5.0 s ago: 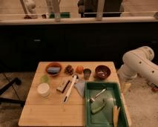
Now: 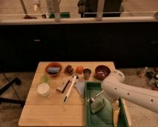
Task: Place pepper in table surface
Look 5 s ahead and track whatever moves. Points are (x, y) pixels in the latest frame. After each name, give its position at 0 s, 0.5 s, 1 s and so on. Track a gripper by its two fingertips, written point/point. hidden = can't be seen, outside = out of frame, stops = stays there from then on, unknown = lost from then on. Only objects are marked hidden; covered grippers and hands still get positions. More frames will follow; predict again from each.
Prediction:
robot's right gripper: (115, 109)/(103, 93) (115, 112)/(103, 96) (115, 113)/(103, 97) (115, 113)/(104, 98) (115, 114)/(103, 99) (114, 114)/(102, 98) (111, 115)/(99, 99) (108, 115)/(96, 99) (106, 116)/(95, 100) (105, 117)/(94, 101) (107, 117)/(95, 102)

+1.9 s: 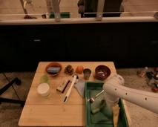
robot's right gripper: (115, 114)/(103, 99) (115, 114)/(103, 98) (112, 114)/(100, 98) (109, 115)/(97, 99) (106, 116)/(95, 100) (106, 117)/(94, 101) (106, 117)/(95, 102) (106, 117)/(96, 102) (107, 117)/(97, 104) (108, 118)/(98, 104) (106, 115)/(100, 107)

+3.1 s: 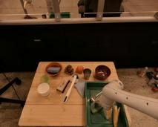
green pepper: (99, 108) (100, 108) (100, 109) (100, 109) (100, 109) (101, 109) (101, 109) (101, 109) stops
robot's right gripper: (107, 117)/(95, 102) (107, 117)/(96, 103) (107, 117)/(97, 104) (107, 117)/(98, 105) (105, 114)/(101, 108) (105, 114)/(101, 108) (106, 115)/(100, 107) (108, 116)/(101, 106) (107, 114)/(102, 107) (106, 114)/(102, 108) (108, 115)/(101, 106)

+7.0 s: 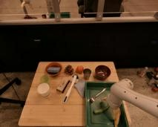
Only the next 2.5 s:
robot's right gripper: (113, 117)/(102, 101) (112, 118)/(101, 102) (110, 118)/(100, 102) (108, 118)/(99, 104) (105, 113)/(102, 108) (105, 111)/(105, 110)

